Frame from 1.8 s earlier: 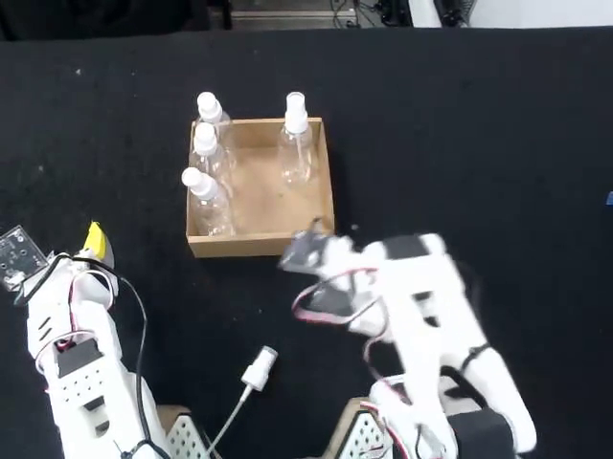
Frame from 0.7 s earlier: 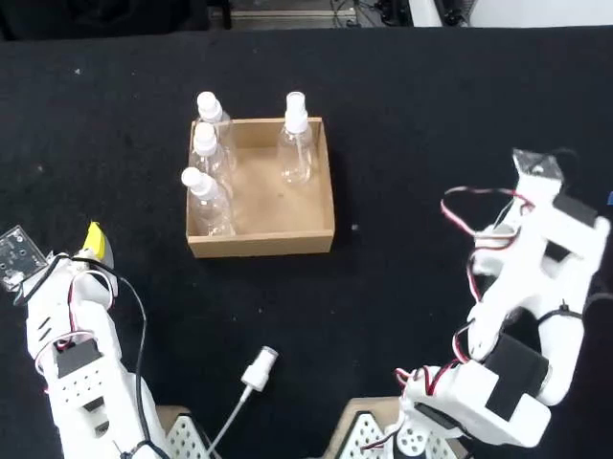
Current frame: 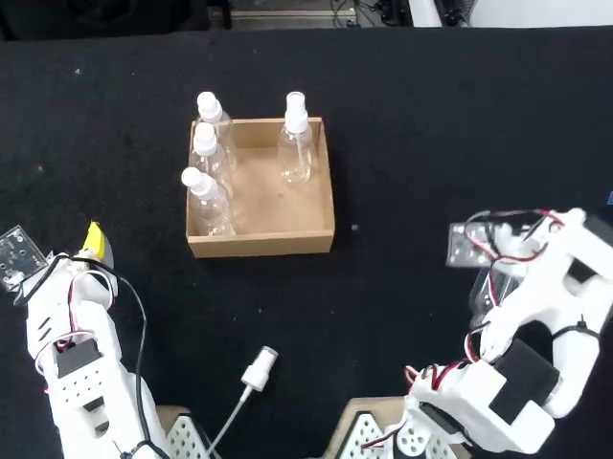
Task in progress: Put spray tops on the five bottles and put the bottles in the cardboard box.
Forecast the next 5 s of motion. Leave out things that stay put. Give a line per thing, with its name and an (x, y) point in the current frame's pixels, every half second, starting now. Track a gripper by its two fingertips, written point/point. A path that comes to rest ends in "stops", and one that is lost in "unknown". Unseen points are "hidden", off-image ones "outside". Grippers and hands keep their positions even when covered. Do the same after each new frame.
clear plastic bottle: (496, 291) (485, 289) (484, 288) (484, 288) (485, 289) (501, 312) (515, 308) (515, 303) (515, 299) (514, 280) (527, 264)
left gripper: (88, 228)/(95, 222) (88, 228)/(95, 222) (88, 228)/(95, 222) (88, 228)/(95, 222) (88, 228)/(95, 222) (88, 228)/(95, 222) (88, 228)/(95, 222) (88, 228)/(95, 222) (88, 228)/(95, 223) (107, 236)/(115, 233) (156, 285)/(167, 290)
right gripper: (495, 303)/(509, 269) (484, 305)/(491, 261) (499, 296)/(519, 266) (505, 296)/(523, 264) (487, 308)/(488, 265) (487, 318)/(514, 295) (495, 311)/(531, 301) (496, 305)/(531, 293) (497, 298)/(531, 286) (496, 279)/(532, 268) (509, 261)/(546, 256)

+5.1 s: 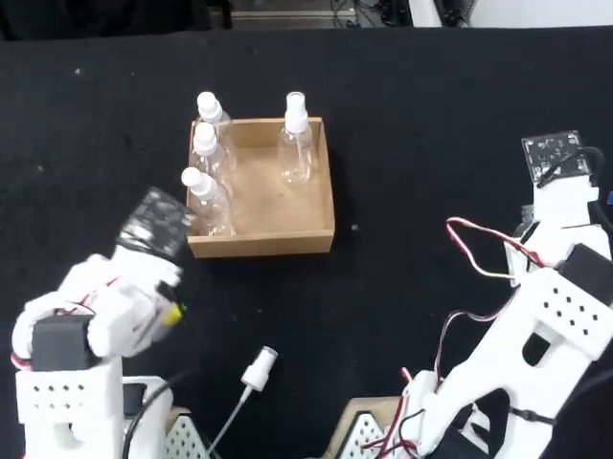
clear plastic bottle: (534, 268) (541, 278) (538, 289) (536, 289) (536, 288) (537, 284) stops
white spray top with tube: (246, 391) (246, 391) (246, 391) (246, 391) (243, 390) (230, 385) (225, 383) (221, 379) (217, 379) (184, 352) (150, 324)
left gripper: (167, 303)/(178, 311) (233, 347)/(244, 362) (251, 368)/(268, 393) (252, 368)/(276, 390) (248, 367)/(274, 387) (235, 353)/(253, 366) (221, 333)/(239, 345) (222, 345)/(243, 359) (223, 354)/(244, 369) (188, 326)/(209, 336) (154, 297)/(174, 303)
right gripper: (516, 264)/(554, 259) (522, 273)/(559, 270) (519, 283)/(556, 279) (517, 283)/(555, 279) (517, 282)/(554, 278) (518, 279)/(556, 274) stops

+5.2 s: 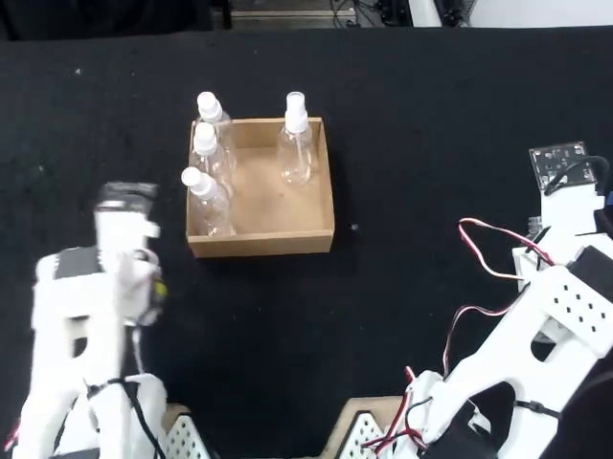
clear plastic bottle: (541, 280) (511, 278) (433, 276) (373, 277) (348, 273) (323, 267) (297, 258) (288, 270) stops
white spray top with tube: (137, 314) (53, 320) (34, 317) hidden hidden hidden hidden (73, 164) (193, 134) (258, 143) (270, 144)
left gripper: (140, 286)/(160, 290) (33, 289)/(49, 275) (10, 293)/(22, 282) (2, 300)/(13, 289) (9, 298)/(22, 288) (11, 279)/(23, 270) (8, 197)/(16, 188) (51, 131)/(95, 125) (171, 100)/(213, 101) (241, 107)/(281, 112) (252, 106)/(291, 109)
right gripper: (522, 275)/(559, 271) (490, 271)/(527, 263) (407, 270)/(443, 251) (347, 277)/(381, 251) (322, 276)/(356, 246) (296, 272)/(330, 238) (267, 259)/(306, 226) (262, 275)/(298, 241) stops

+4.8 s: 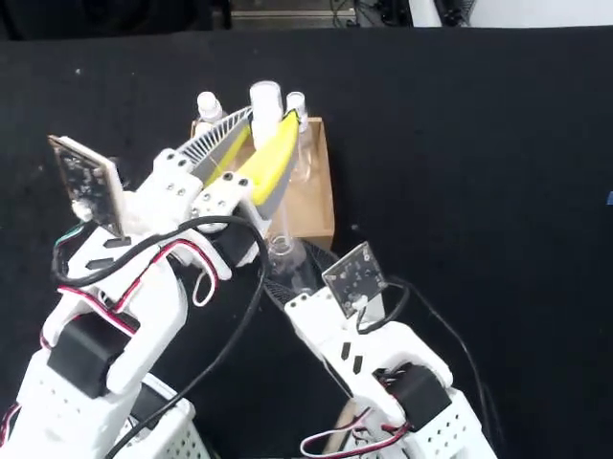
clear plastic bottle: (289, 270) (289, 267) (288, 263) (287, 261) (288, 261) (288, 261) (313, 243) (343, 186) (318, 181) (312, 190) (307, 193)
white spray top with tube: (272, 145) (268, 143) (264, 141) (262, 147) (272, 187) (281, 228) (313, 216) (350, 162) (322, 160) (315, 170) (309, 172)
left gripper: (254, 107)/(294, 111) (248, 104)/(288, 107) (243, 101)/(281, 103) (239, 106)/(279, 111) (240, 146)/(297, 162) (242, 186)/(315, 213) (89, 170)/(170, 147) (69, 230)/(111, 192) (69, 246)/(120, 208) stops
right gripper: (261, 275)/(299, 240) (259, 272)/(298, 237) (258, 269)/(297, 234) (258, 266)/(297, 231) (258, 266)/(297, 231) (259, 267)/(298, 231) (286, 241)/(334, 208) (309, 169)/(369, 150) (289, 169)/(338, 150) (285, 177)/(329, 159) (283, 182)/(323, 165)

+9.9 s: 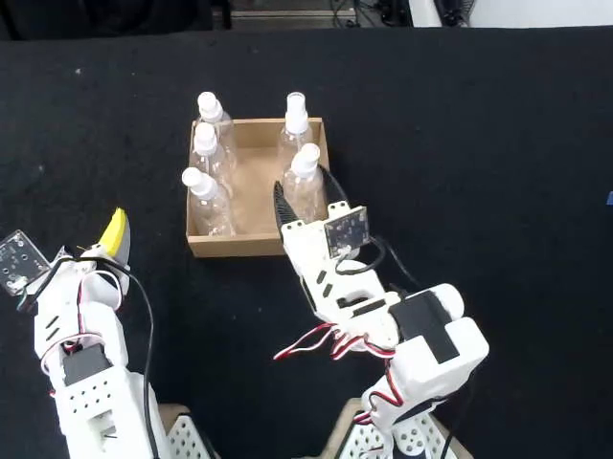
left gripper: (69, 246)/(120, 208) (69, 246)/(120, 208) (69, 246)/(120, 208) (69, 246)/(120, 208) (69, 246)/(120, 208) (69, 246)/(120, 208) (69, 246)/(120, 208) (81, 249)/(118, 222) (93, 251)/(117, 236) (104, 254)/(115, 250) (128, 281)/(138, 279)
right gripper: (277, 181)/(319, 165) (278, 183)/(324, 167) (278, 186)/(329, 168) (279, 188)/(333, 169) (279, 186)/(336, 165) (280, 176)/(339, 154) (281, 154)/(343, 132) (323, 181)/(373, 168) (365, 208)/(402, 205) (407, 234)/(432, 241) (415, 307)/(426, 306)

